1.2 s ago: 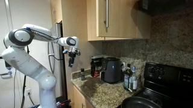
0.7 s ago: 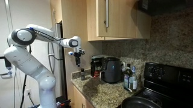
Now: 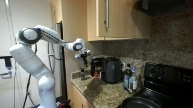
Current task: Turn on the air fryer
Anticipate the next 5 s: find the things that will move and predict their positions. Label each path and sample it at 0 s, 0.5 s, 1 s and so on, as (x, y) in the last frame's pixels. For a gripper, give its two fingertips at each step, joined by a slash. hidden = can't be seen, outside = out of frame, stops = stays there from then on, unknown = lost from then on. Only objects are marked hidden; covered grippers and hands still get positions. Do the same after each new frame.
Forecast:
gripper: (87, 66)/(85, 64) (91, 71)/(88, 69) (91, 69)/(88, 67) (93, 66)/(90, 64) (96, 66)/(92, 64) (96, 66)/(92, 64) (96, 66)/(93, 64) (98, 66)/(94, 64) (98, 67)/(95, 65) (100, 68)/(96, 66) (99, 68)/(95, 67)

